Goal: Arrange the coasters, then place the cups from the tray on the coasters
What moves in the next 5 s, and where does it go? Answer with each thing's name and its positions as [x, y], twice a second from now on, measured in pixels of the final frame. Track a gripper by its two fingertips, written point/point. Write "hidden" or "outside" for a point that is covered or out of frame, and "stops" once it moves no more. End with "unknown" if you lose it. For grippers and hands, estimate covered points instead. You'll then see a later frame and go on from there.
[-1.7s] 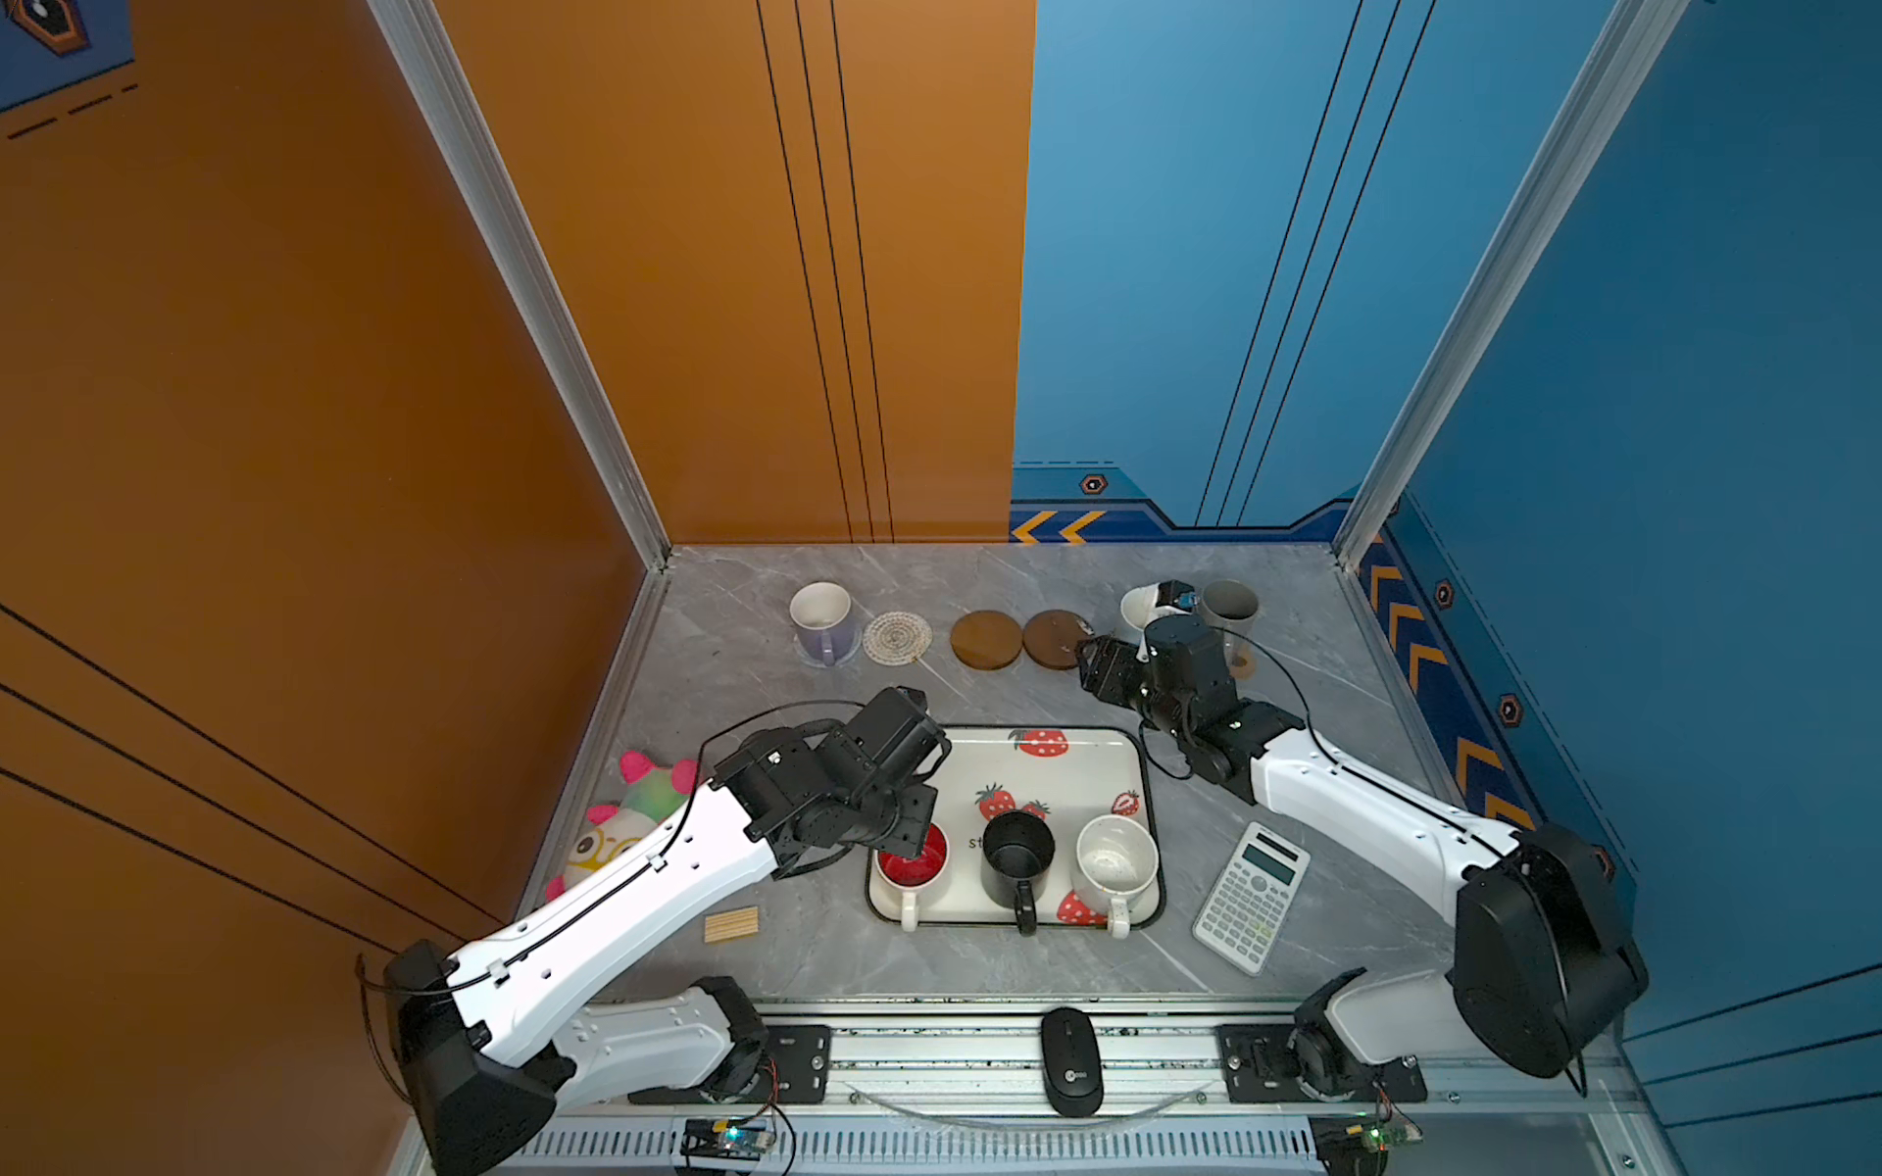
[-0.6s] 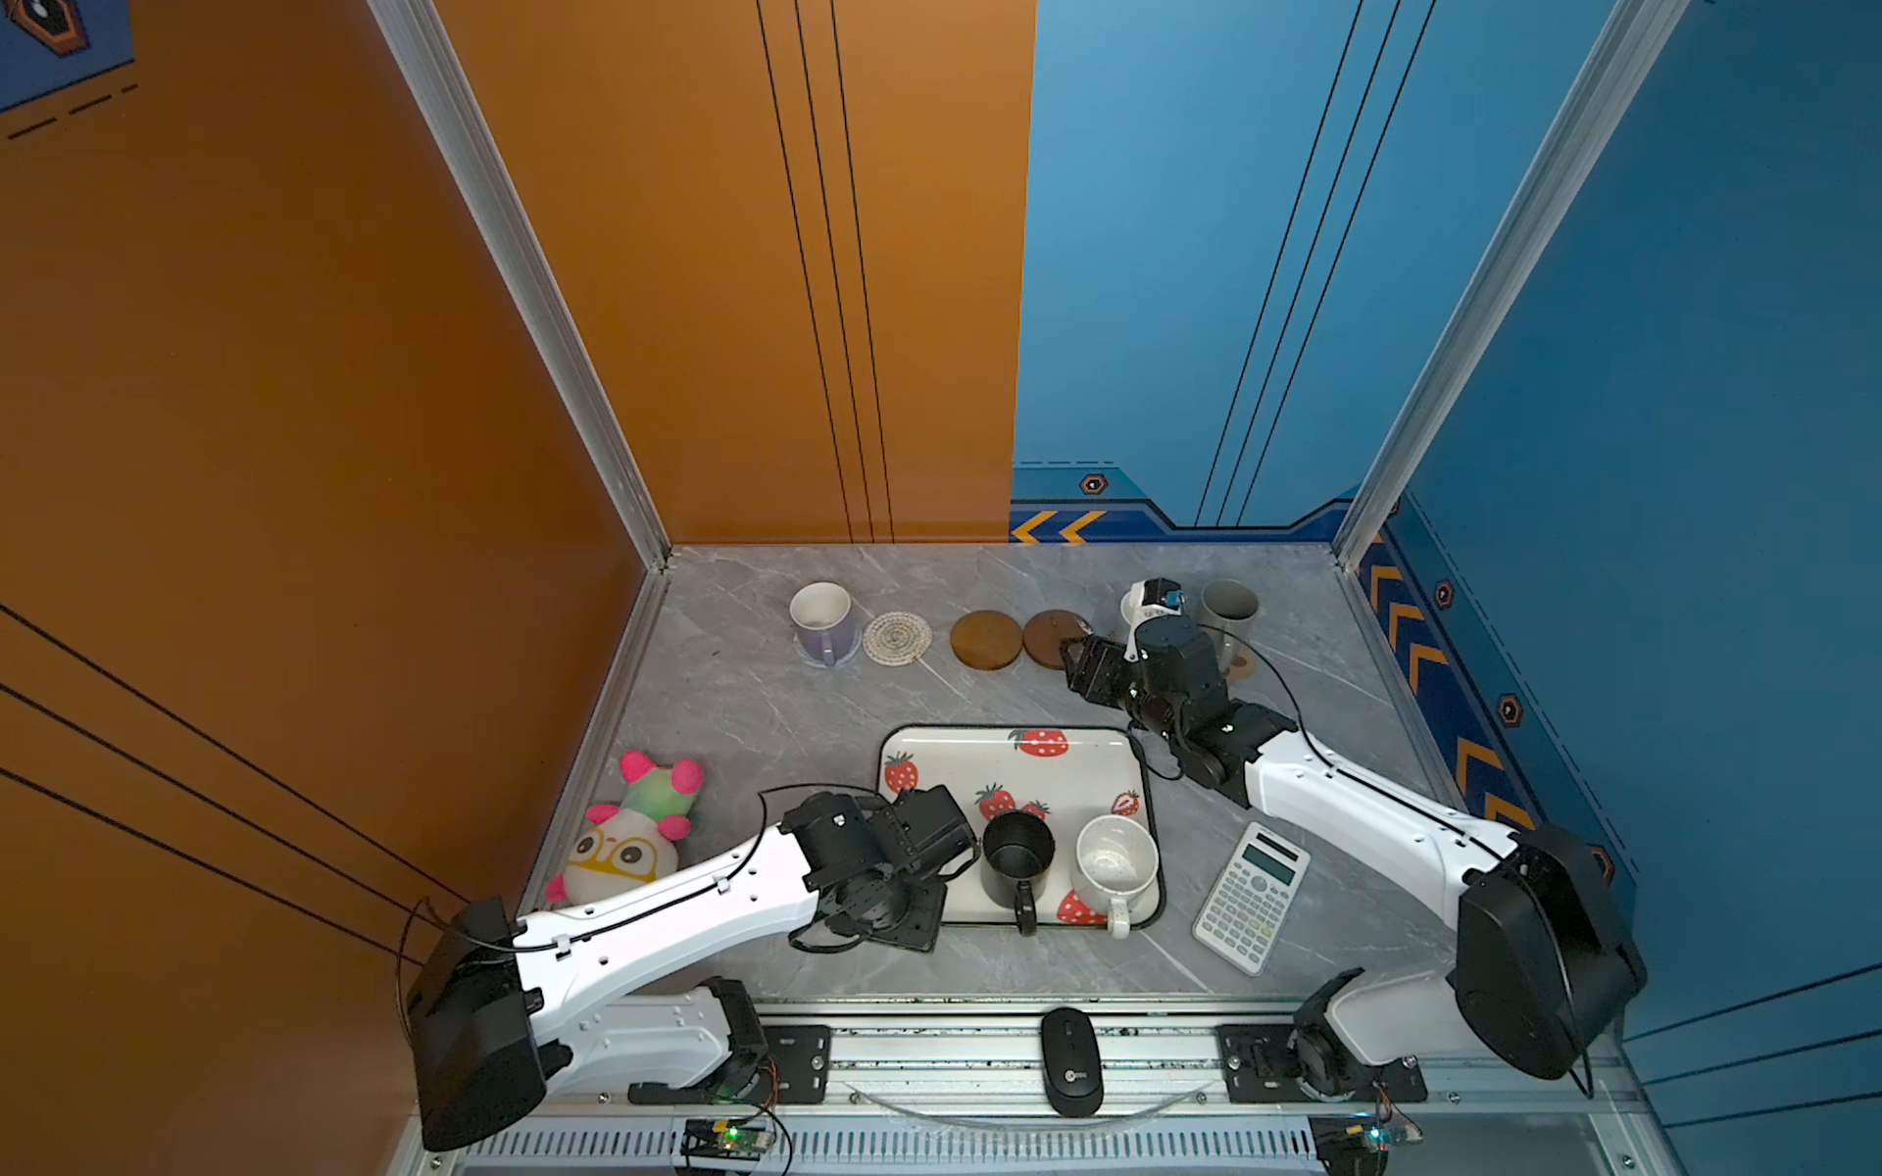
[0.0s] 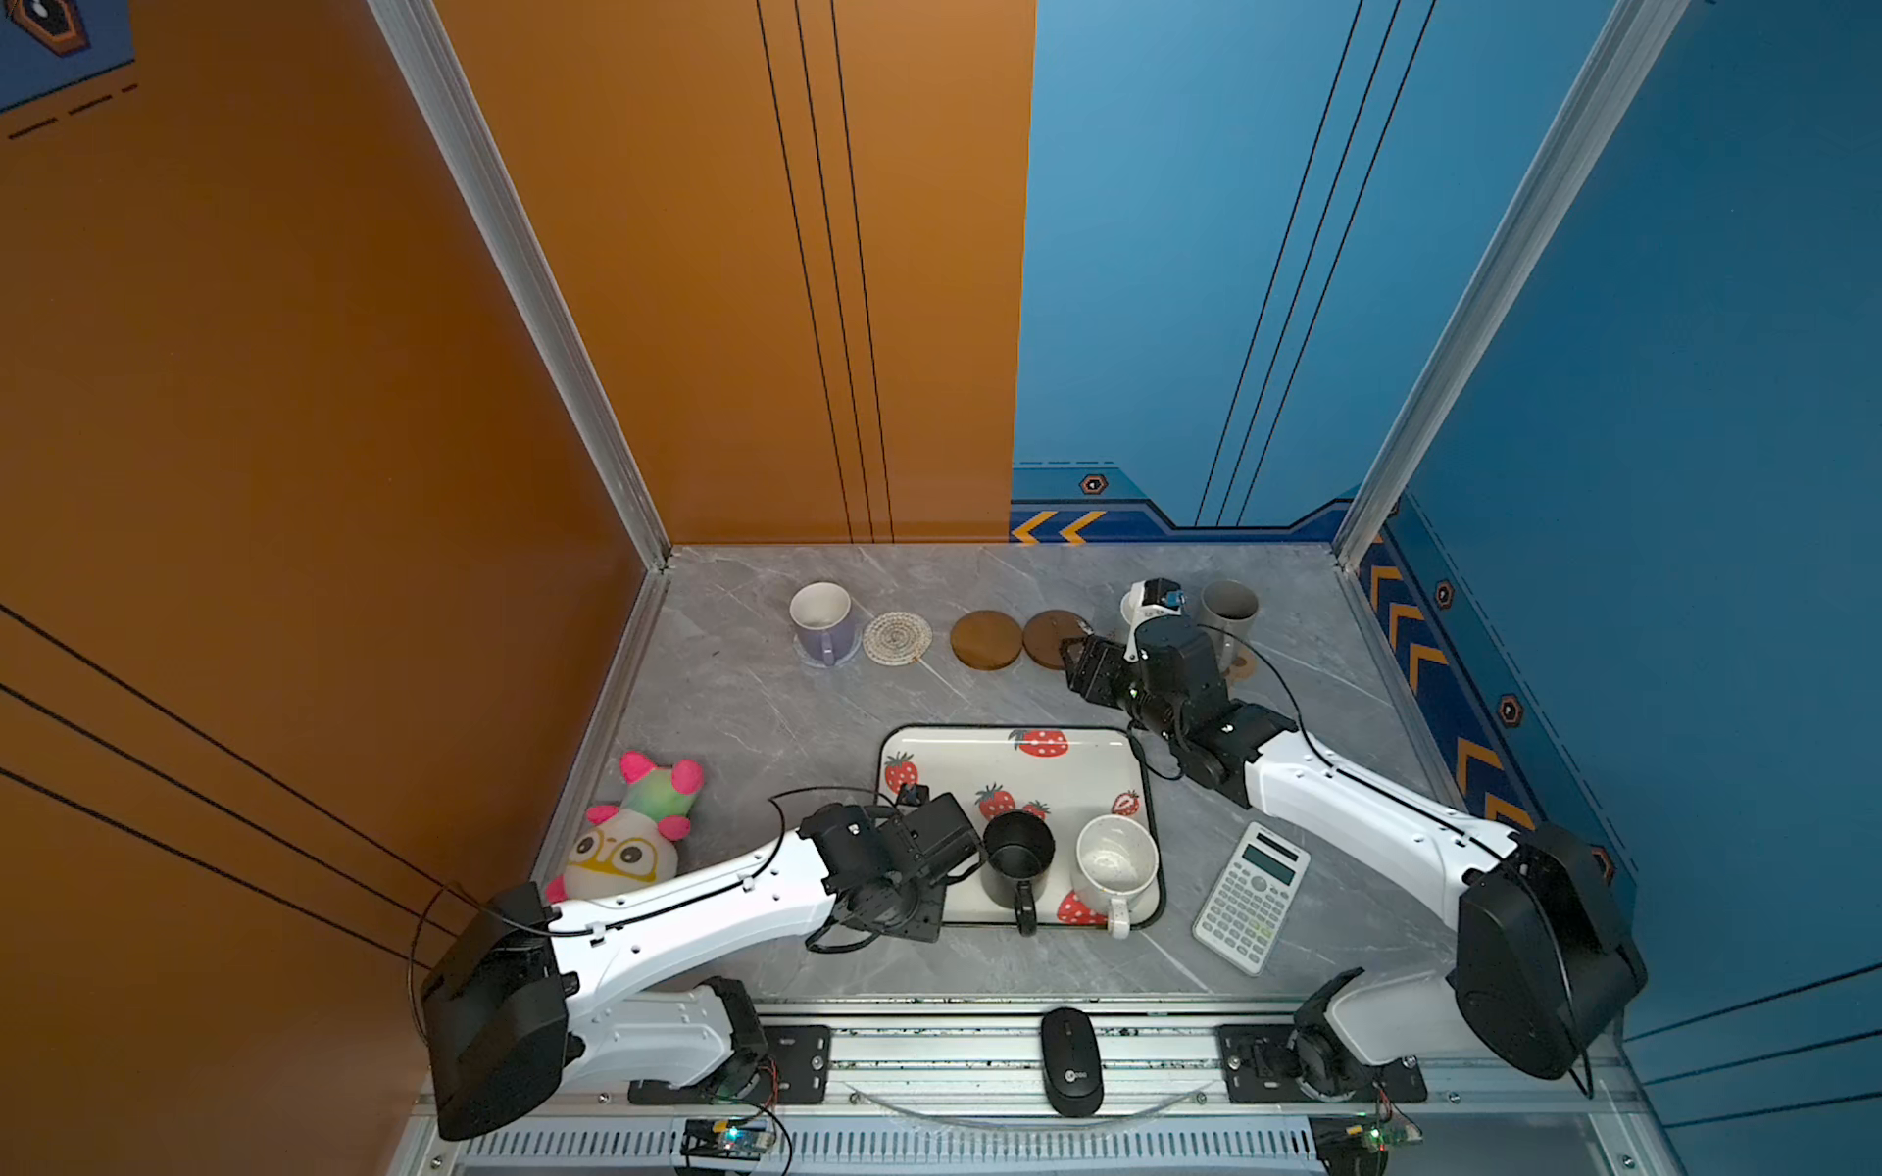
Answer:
robot's left gripper: [887, 906]/[930, 913] [893, 908]/[926, 913] [897, 908]/[917, 910] [900, 903]/[911, 905] [908, 870]/[919, 872] [917, 786]/[929, 788] [922, 687]/[932, 689] [906, 637]/[916, 638] [896, 646]/[905, 646] stops

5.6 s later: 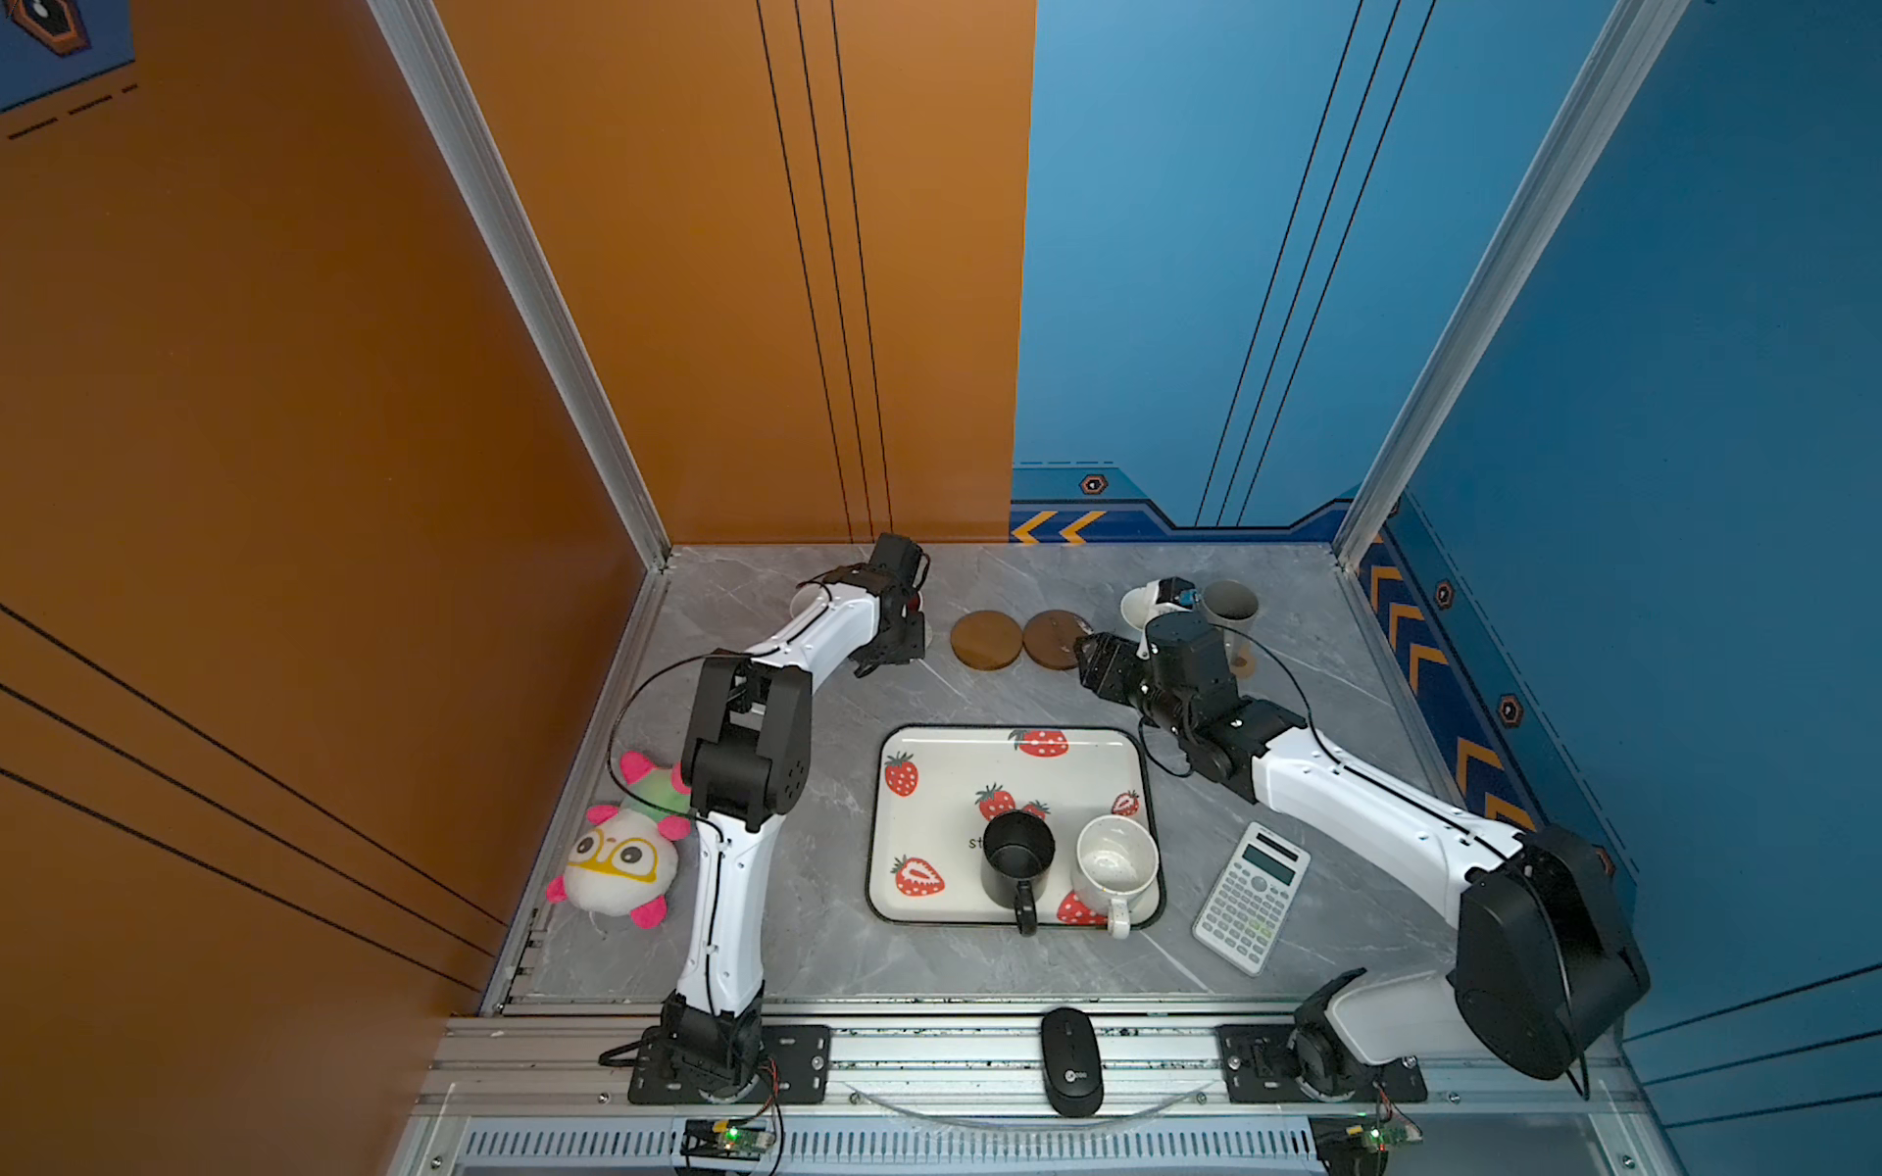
robot's left gripper: [889, 652]/[899, 652] [889, 652]/[899, 652] [886, 650]/[904, 649] [880, 653]/[906, 652] [888, 616]/[923, 615] [922, 643]/[961, 647] [942, 628]/[981, 634] [954, 624]/[992, 630] stops
robot's right gripper: [1080, 643]/[1120, 656] [1081, 643]/[1122, 655] [1082, 642]/[1122, 655] [1082, 642]/[1122, 655] [1083, 644]/[1127, 657] [1099, 653]/[1153, 656] [1094, 794]/[1151, 778] [1118, 875]/[1172, 870] [1112, 908]/[1165, 905] [1105, 923]/[1160, 922] [1103, 918]/[1154, 919]

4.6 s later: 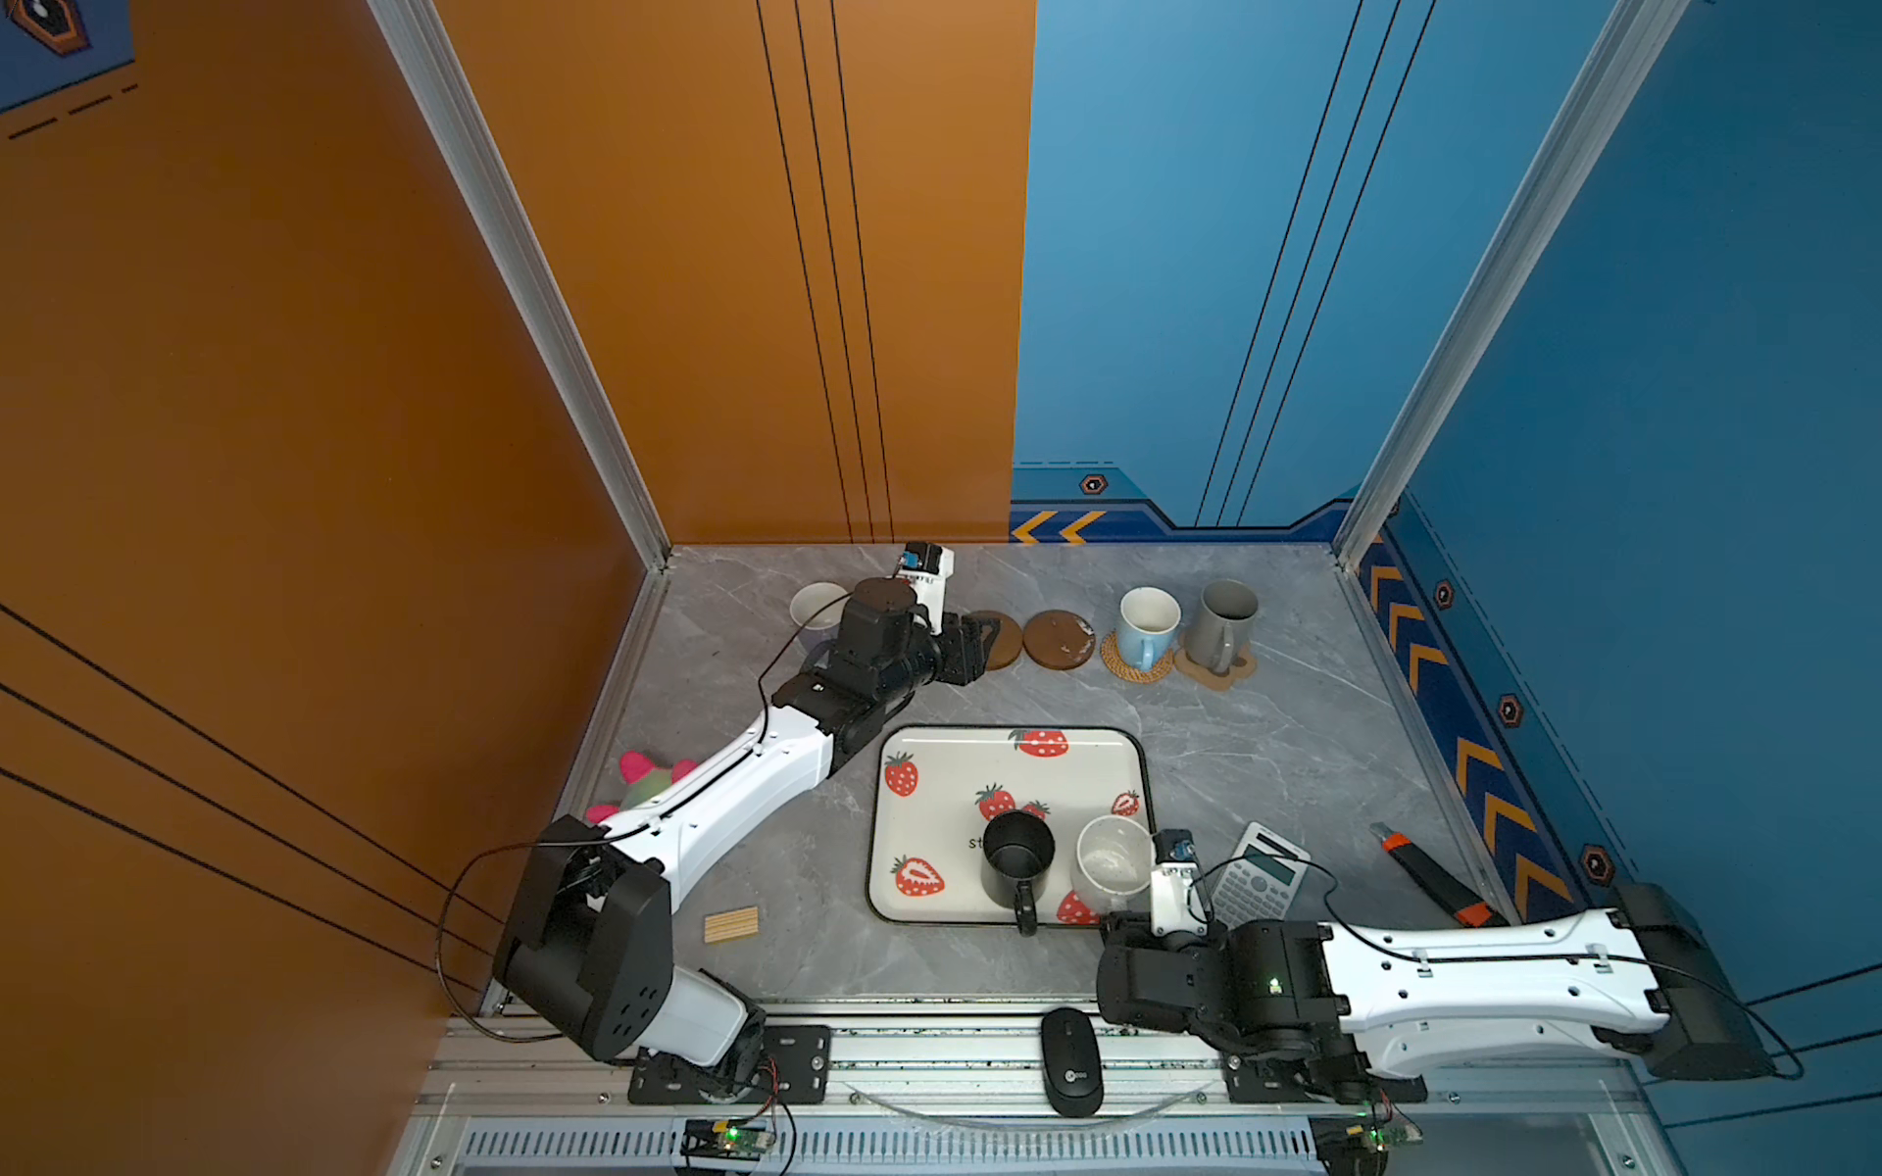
plain white mug: [1115, 864] [1115, 864] [1115, 864] [1115, 864] [1118, 862] [1123, 857] [1123, 841] [1121, 774] [1098, 697] [1076, 639] [1067, 612]
robot's right gripper: [1106, 923]/[1160, 922] [1102, 917]/[1150, 918] [1105, 919]/[1143, 919] [1106, 919]/[1133, 919] [1114, 918]/[1127, 918] [1120, 919]/[1133, 918] [1124, 903]/[1137, 901] [1137, 822]/[1149, 820] [1108, 740]/[1119, 738] [1083, 670]/[1094, 669] [1072, 640]/[1082, 640]

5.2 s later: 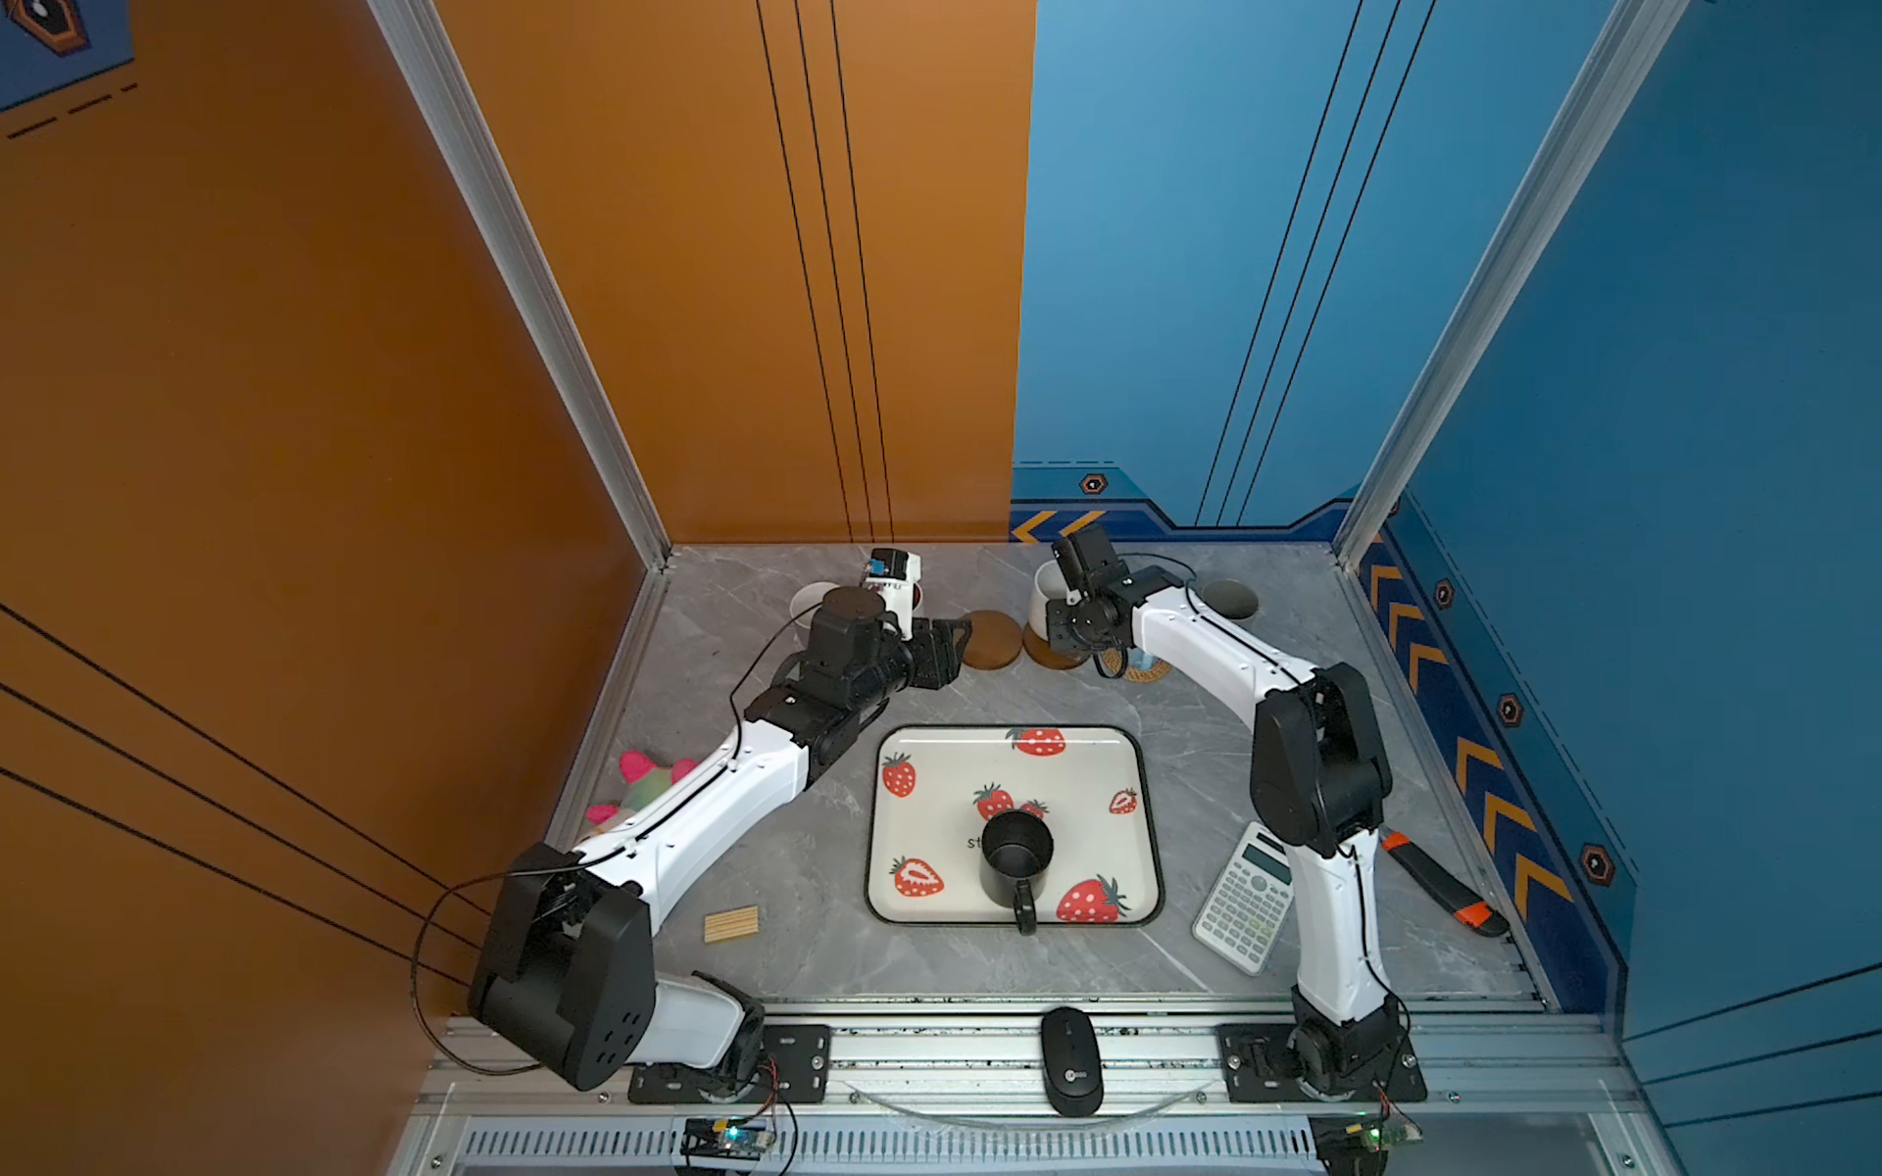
robot's left gripper: [930, 624]/[969, 627] [930, 624]/[969, 627] [931, 624]/[970, 628] [931, 624]/[970, 628] [933, 625]/[971, 628] [932, 626]/[971, 629] [932, 627]/[970, 630] [928, 623]/[967, 627] [949, 625]/[988, 630] [982, 616]/[1022, 623] [987, 668]/[1027, 688]
robot's right gripper: [1065, 630]/[1075, 630] [1063, 636]/[1072, 636] [1066, 638]/[1075, 638] [1065, 639]/[1075, 638] [1065, 640]/[1075, 639] [1063, 639]/[1077, 638] [1058, 636]/[1082, 634] [1055, 624]/[1096, 621] [1046, 610]/[1099, 610] [1050, 627]/[1102, 631] [1150, 634]/[1204, 649]

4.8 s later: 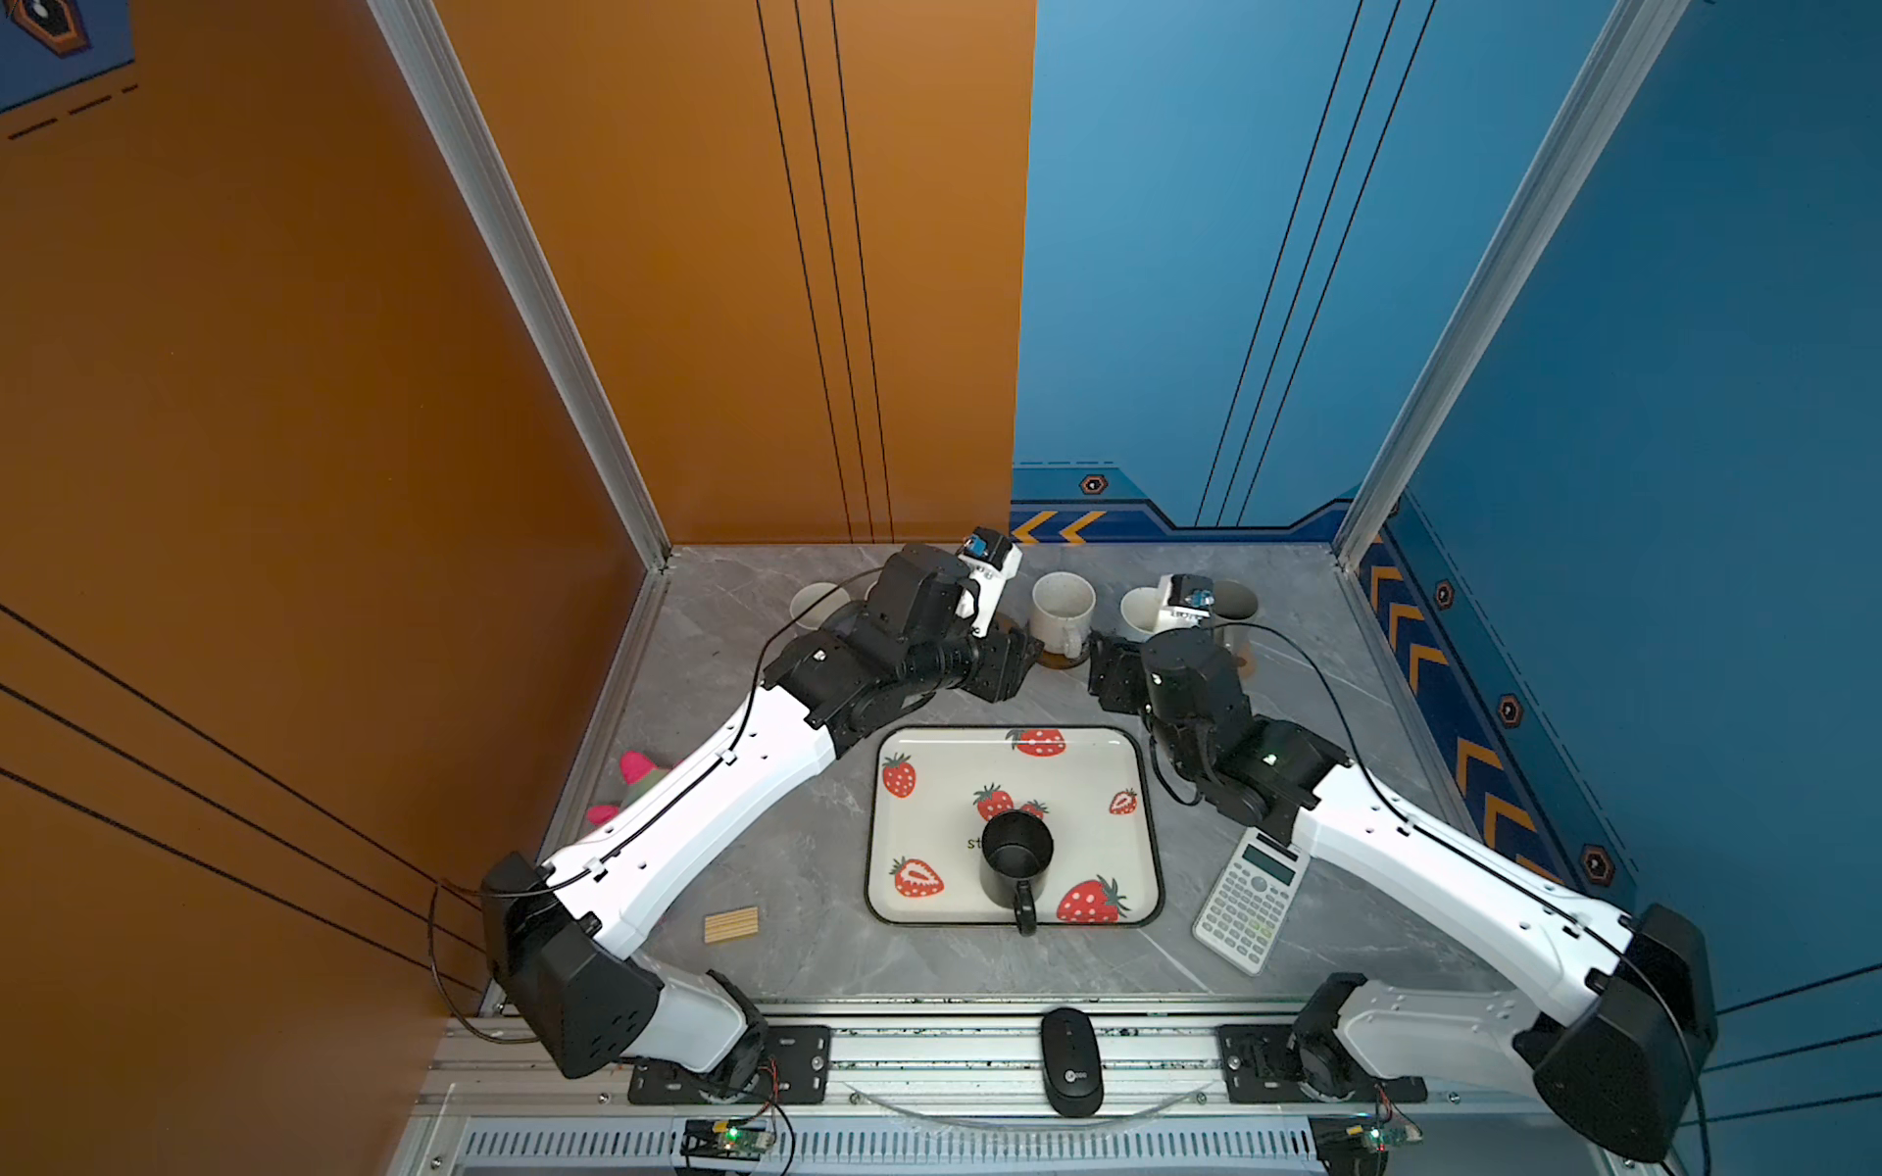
black mug: [1017, 861] [1017, 861] [1017, 861] hidden hidden hidden hidden hidden [979, 653] [985, 610] [985, 607]
robot's left gripper: [996, 631]/[1039, 648] [1008, 735]/[1048, 760] [1010, 844]/[1055, 874] [1012, 894]/[1058, 928] [1004, 901]/[1048, 932] [997, 889]/[1025, 907] [999, 886]/[1010, 892] [963, 822]/[975, 827] [946, 709]/[957, 711] [965, 639]/[976, 640] [975, 635]/[985, 637]
robot's right gripper: [1096, 636]/[1150, 644] [1165, 638]/[1219, 655] [1162, 643]/[1217, 659] [1164, 642]/[1220, 659] [1164, 645]/[1221, 662] [1164, 645]/[1221, 663] [1164, 645]/[1221, 663] [1159, 646]/[1217, 664] [1134, 648]/[1190, 663] [1149, 634]/[1204, 652] [1158, 633]/[1212, 653]

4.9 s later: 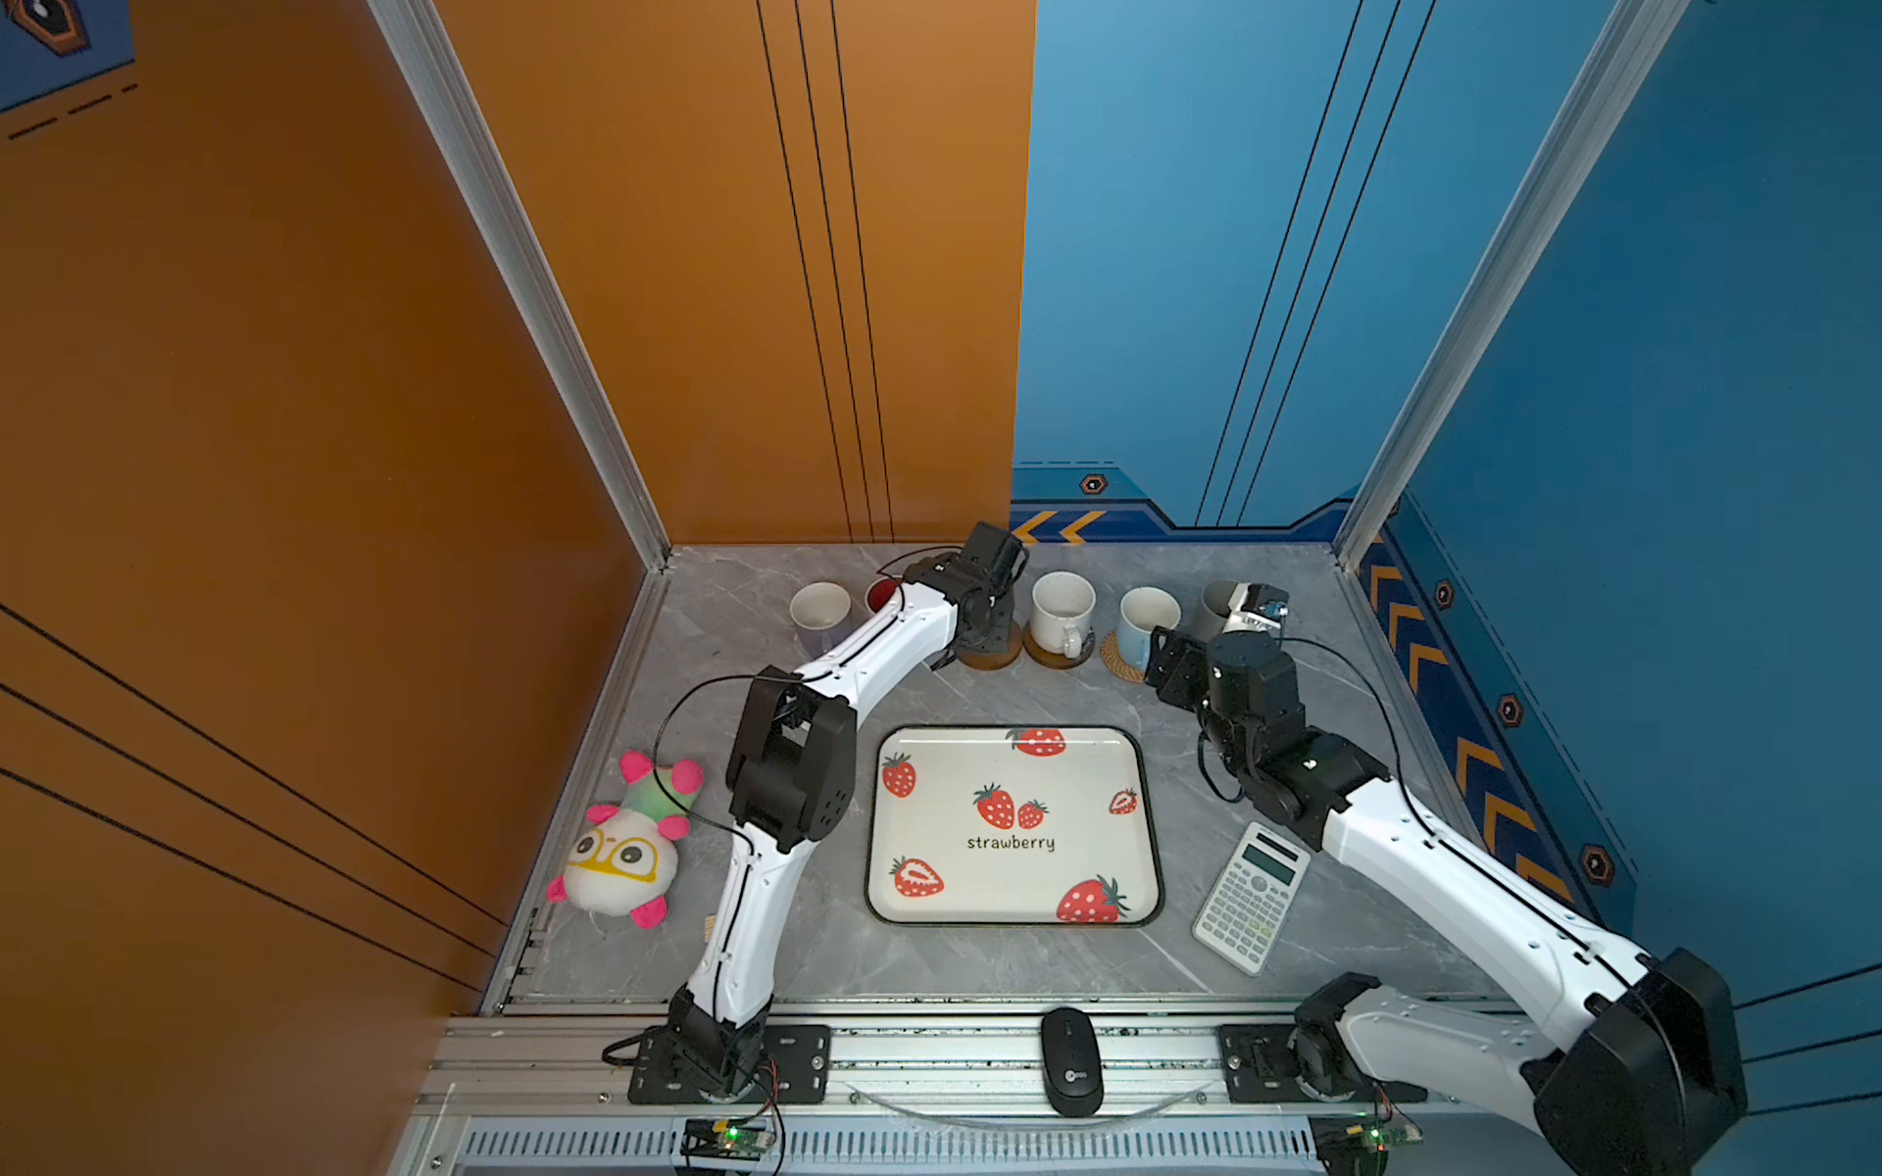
robot's left gripper: [973, 632]/[984, 634] [973, 647]/[982, 649] [971, 655]/[981, 657] [971, 655]/[981, 657] [971, 642]/[989, 646] [960, 631]/[981, 634] [882, 618]/[920, 623] [725, 708]/[805, 698] [706, 729]/[780, 716] [724, 723]/[796, 715] [725, 713]/[796, 705]
robot's right gripper: [1159, 633]/[1213, 653] [1154, 636]/[1208, 655] [1151, 638]/[1205, 657] [1153, 637]/[1207, 656] [1151, 638]/[1205, 657] [1152, 637]/[1206, 657] [1212, 626]/[1287, 648] [1256, 710]/[1336, 730] [1234, 699]/[1310, 712] stops

